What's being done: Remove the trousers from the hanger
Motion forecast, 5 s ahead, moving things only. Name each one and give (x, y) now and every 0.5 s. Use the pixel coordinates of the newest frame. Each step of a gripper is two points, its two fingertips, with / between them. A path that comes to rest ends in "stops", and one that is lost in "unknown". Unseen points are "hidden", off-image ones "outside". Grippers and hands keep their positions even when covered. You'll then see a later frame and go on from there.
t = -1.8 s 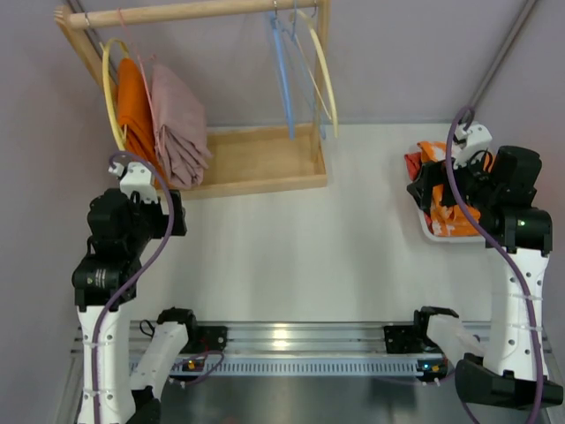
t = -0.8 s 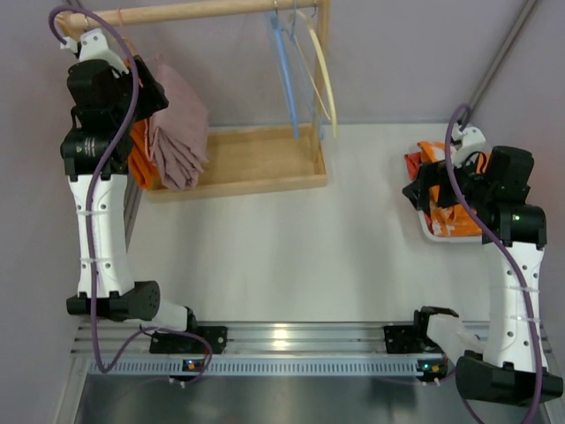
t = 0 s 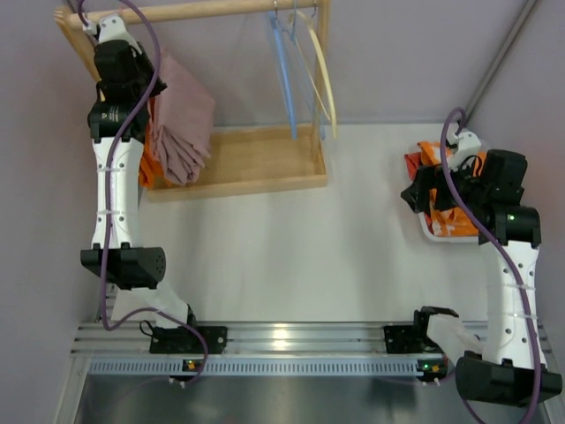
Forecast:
pink trousers: (181, 120) (176, 104) (183, 118) (203, 150) (209, 174) (208, 182) (211, 178) (209, 177) (208, 174) (209, 168) (213, 168)
pink wire hanger: (150, 90) (142, 77) (150, 97) (168, 132) (175, 148) (177, 151) (178, 146) (178, 143) (177, 140) stops
robot's left gripper: (146, 76)/(154, 74) (142, 54)/(143, 54) (145, 73)/(146, 73) (172, 116)/(172, 115) (177, 132)/(177, 132) (183, 135)/(183, 134) (183, 129)/(183, 129) (183, 125)/(183, 125) stops
robot's right gripper: (403, 194)/(433, 187) (403, 193)/(433, 186) (397, 184)/(426, 174) (336, 169)/(360, 146) (245, 199)/(262, 162) (209, 227)/(222, 187) (201, 206)/(217, 175) (203, 191)/(222, 159) (196, 195)/(214, 159) (206, 171)/(227, 142) (206, 183)/(224, 153)

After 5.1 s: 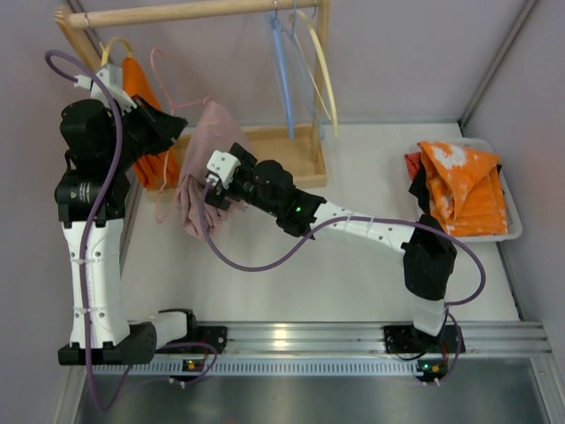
pink trousers: (214, 169) (213, 164) (214, 162) (221, 161) (228, 149) (271, 129) (379, 150) (473, 183) (460, 184) (485, 181) (470, 175)
pink wire hanger: (177, 139) (177, 138) (178, 139) (184, 149) (188, 164) (191, 177) (192, 181) (193, 181) (193, 181) (189, 180) (187, 172)
robot's left gripper: (183, 121)/(183, 121) (183, 121)/(183, 121) (182, 120)/(182, 120) (184, 131)/(184, 131) (187, 151)/(187, 151) (190, 168)/(190, 168) (192, 173)/(192, 173) (195, 173)/(196, 173) (195, 173)/(195, 173) (191, 171)/(192, 171) (187, 163)/(187, 163)
robot's right gripper: (205, 187)/(222, 156) (200, 170)/(216, 149) (212, 155)/(212, 155) (226, 131)/(226, 131) (237, 114)/(237, 114) (279, 78)/(279, 78) (414, 118)/(414, 118) (531, 156)/(531, 156) (512, 149)/(512, 149) (553, 145)/(553, 145) (491, 134)/(491, 134)

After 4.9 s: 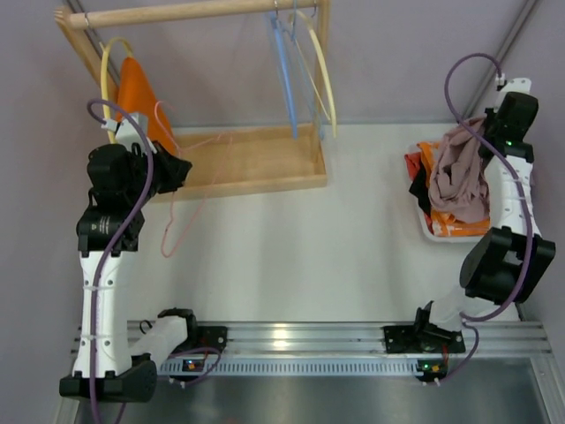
pink wire hanger: (188, 175) (181, 157) (187, 119) (200, 88) (216, 76) (237, 73) (255, 71) (254, 71) (262, 71) (265, 71) (266, 71)
robot's left gripper: (188, 164)/(188, 164) (181, 151)/(181, 151) (179, 106)/(180, 106) (207, 75)/(208, 75) (216, 62)/(216, 62) (246, 63)/(247, 63) (258, 63)/(264, 65) (220, 77)/(250, 84) (120, 88)/(156, 81) (84, 111)/(116, 96) (96, 101)/(126, 89)
robot's right gripper: (503, 134)/(503, 134) (460, 147)/(474, 147) (473, 125)/(514, 129) (485, 110)/(530, 114) (487, 108)/(535, 111) (488, 109)/(536, 112) (486, 111)/(534, 115) (479, 116)/(524, 119) (465, 124)/(504, 128) (460, 127)/(497, 132) (459, 129)/(497, 134)

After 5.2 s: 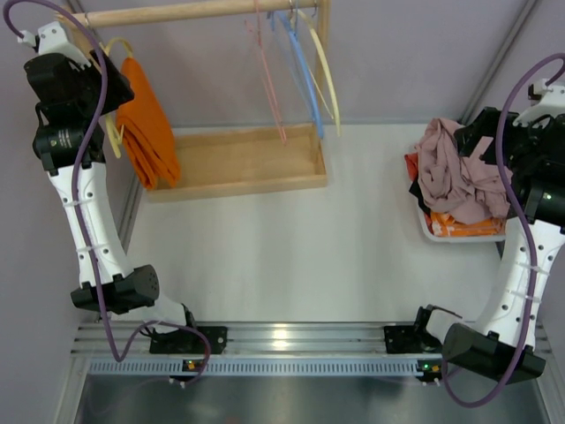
orange trousers: (146, 125) (146, 122) (150, 125) (159, 120) (165, 108) (167, 125) (179, 162) (182, 188) (174, 201) stops
yellow hanger: (116, 90) (115, 89) (118, 90) (127, 86) (130, 82) (134, 101) (146, 137) (150, 159) (143, 168) (140, 166) (137, 163)
robot's left gripper: (98, 92)/(125, 81) (108, 88)/(124, 83) (114, 85)/(118, 83) (124, 80)/(128, 78) (123, 70)/(127, 69) (132, 102)/(136, 101) (147, 138)/(151, 136) (148, 151)/(152, 149) (144, 157)/(147, 154) (138, 152)/(140, 149) (136, 148)/(138, 145)
robot's right gripper: (458, 132)/(495, 137) (458, 134)/(495, 139) (458, 135)/(494, 140) (457, 134)/(494, 140) (457, 134)/(493, 140) (437, 143)/(469, 144) (357, 156)/(383, 142) (230, 194)/(254, 164) (185, 208)/(207, 174) (166, 209)/(184, 181) (160, 205)/(177, 182)

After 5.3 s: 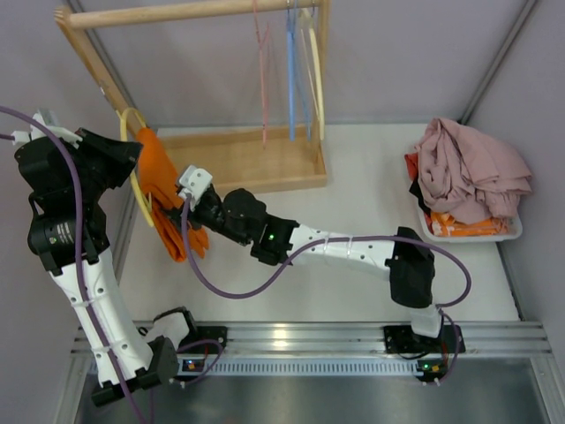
orange trousers: (170, 197) (169, 196) (172, 195) (174, 197) (184, 194) (185, 193) (206, 166) (289, 200) (376, 197) (492, 222) (498, 209)
yellow hanger: (136, 162) (136, 162) (137, 162) (138, 163) (146, 166) (156, 185) (163, 205) (166, 210) (165, 207) (163, 203) (162, 198)
robot's left gripper: (136, 148)/(138, 145) (137, 148)/(140, 144) (137, 147)/(140, 144) (138, 148)/(140, 144) (145, 158)/(148, 155) (156, 176)/(158, 173) (165, 199)/(167, 196) (166, 202)/(168, 200) (164, 198)/(166, 196) (162, 193)/(165, 190) (161, 189)/(163, 186)
robot's right gripper: (159, 208)/(174, 187) (158, 201)/(173, 183) (158, 191)/(170, 178) (162, 184)/(162, 184) (174, 166)/(174, 165) (179, 157)/(179, 156) (192, 123)/(193, 122) (298, 148)/(298, 147) (407, 148)/(408, 148) outside outside

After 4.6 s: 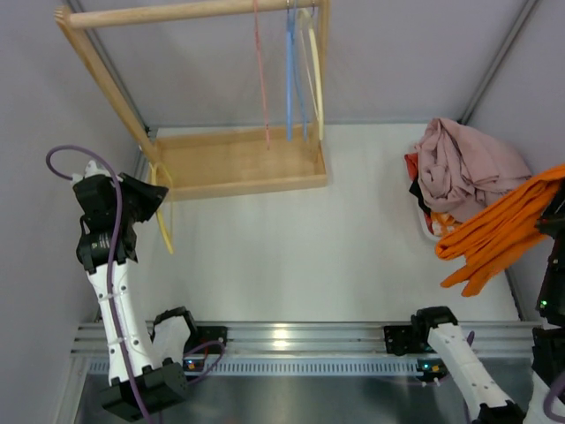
pink trousers: (471, 170) (471, 170) (467, 171) (462, 171) (457, 172) stops
orange trousers: (508, 226) (496, 206) (495, 182) (477, 179) (461, 174) stops
yellow hanger: (162, 202) (162, 198) (161, 196) (160, 188) (159, 181) (161, 159) (193, 123) (202, 96) (210, 84) (225, 78) (241, 73)
robot's left gripper: (162, 193)/(165, 190) (161, 188)/(163, 186) (160, 186)/(162, 184) (159, 177)/(161, 175) (161, 178)/(164, 176) (166, 164)/(169, 163) (192, 121)/(196, 121) (211, 93)/(214, 92) (206, 72)/(209, 70) (226, 68)/(230, 67) (242, 69)/(246, 68)
robot's right gripper: outside outside (537, 126)/(538, 126) (476, 117)/(476, 117) (454, 131)/(464, 129) (462, 116)/(501, 111) (459, 105)/(499, 101) (458, 117)/(500, 114) (454, 125)/(494, 123) (452, 124)/(491, 124) (451, 124)/(489, 125)

